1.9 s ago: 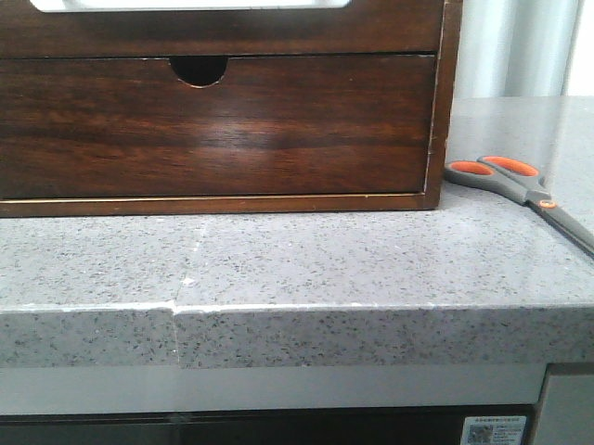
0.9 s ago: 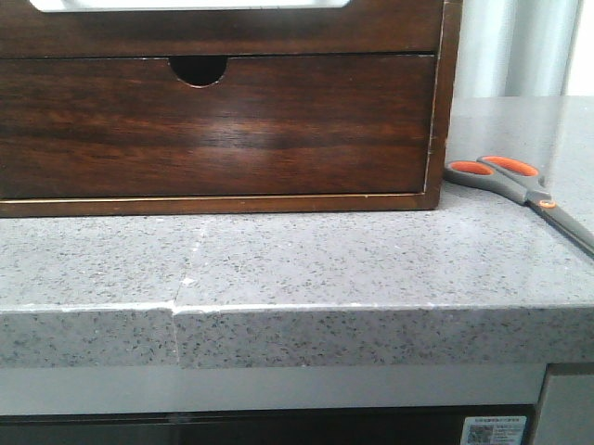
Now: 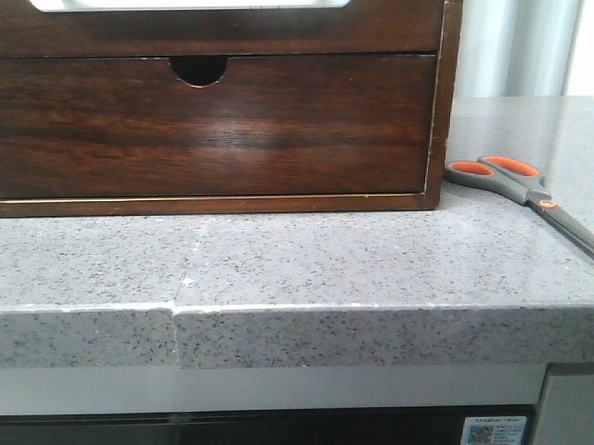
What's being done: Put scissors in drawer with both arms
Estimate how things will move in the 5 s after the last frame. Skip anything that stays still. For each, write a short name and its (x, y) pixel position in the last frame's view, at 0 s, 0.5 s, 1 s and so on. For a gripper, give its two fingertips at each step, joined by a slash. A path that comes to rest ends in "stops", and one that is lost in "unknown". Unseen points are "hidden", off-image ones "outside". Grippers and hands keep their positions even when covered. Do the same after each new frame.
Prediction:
dark wooden drawer with window: (212, 24) (212, 24) (212, 24) (212, 24) (212, 24) (212, 24) (212, 24) (212, 24) (212, 24) (218, 27) (226, 31)
left gripper: outside outside outside outside outside outside (85, 5)/(82, 0) (110, 23)/(104, 15) (112, 9)/(108, 4) (91, 7)/(87, 0) (66, 10)/(62, 1)

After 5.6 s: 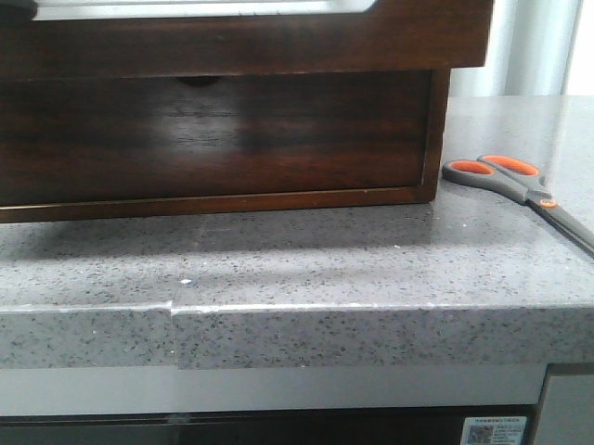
grey and orange scissors: (525, 191) (525, 191) (525, 191) (525, 191) (525, 191) (525, 191) (525, 191) (525, 191) (525, 191) (525, 191) (549, 187)
dark wooden drawer with window: (236, 35) (262, 33) (265, 33) (262, 44) stops
right gripper: outside outside outside outside outside outside (575, 155)/(592, 153) (539, 174)/(588, 172) (509, 197)/(578, 194) (525, 206)/(567, 202) (562, 206)/(588, 200)

